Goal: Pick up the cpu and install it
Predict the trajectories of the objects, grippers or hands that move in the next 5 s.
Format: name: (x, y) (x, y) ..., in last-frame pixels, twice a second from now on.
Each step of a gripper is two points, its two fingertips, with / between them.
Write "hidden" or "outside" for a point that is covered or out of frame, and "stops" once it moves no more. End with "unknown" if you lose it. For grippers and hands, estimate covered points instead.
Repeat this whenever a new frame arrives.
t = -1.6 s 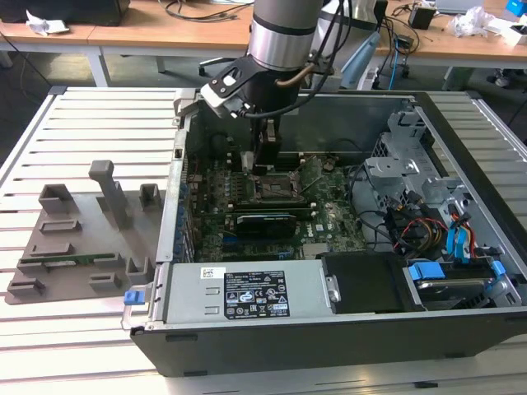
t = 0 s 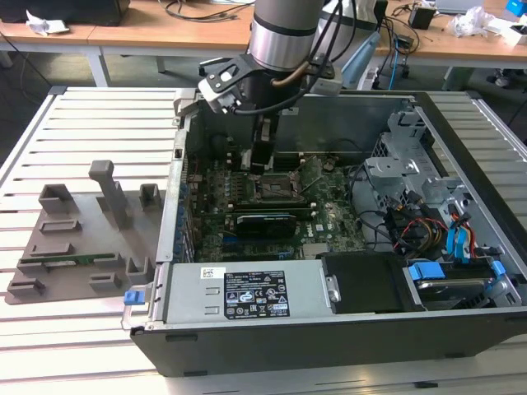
square silver CPU: (257, 162) (257, 162) (258, 162) (260, 162) (263, 163) (265, 163) (267, 163) stops
gripper: (256, 173)/(258, 155) (256, 173)/(258, 154) (257, 173)/(258, 155) (257, 173)/(258, 155) (266, 174)/(266, 156) stops

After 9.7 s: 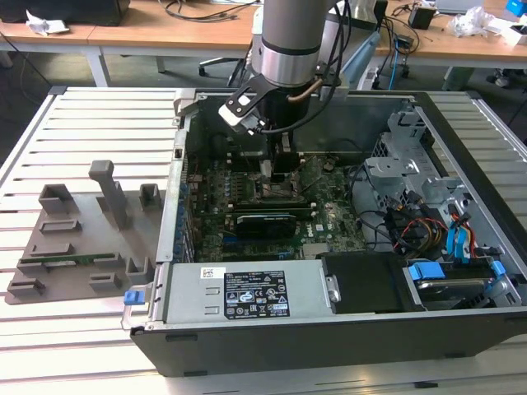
square silver CPU: (275, 170) (275, 171) (275, 173) (276, 174) (276, 174) (276, 176) (276, 178) (277, 179) (276, 180) stops
gripper: (276, 181)/(273, 163) (276, 182)/(273, 164) (276, 183)/(273, 165) (276, 184)/(273, 166) (276, 185)/(273, 167) (276, 186)/(273, 169) (277, 187)/(274, 170) (277, 189)/(274, 172) (277, 191)/(275, 174) (277, 194)/(274, 177) (277, 196)/(274, 179)

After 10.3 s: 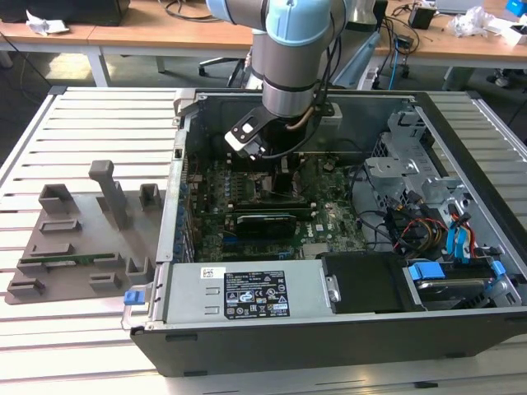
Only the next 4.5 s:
gripper: (277, 197)/(274, 178) (277, 195)/(274, 176) (277, 195)/(274, 176) (276, 195)/(275, 179) (276, 195)/(275, 179) (277, 195)/(275, 176) (277, 190)/(275, 172) (276, 186)/(275, 177) (277, 175)/(277, 174) (277, 171)/(277, 170)

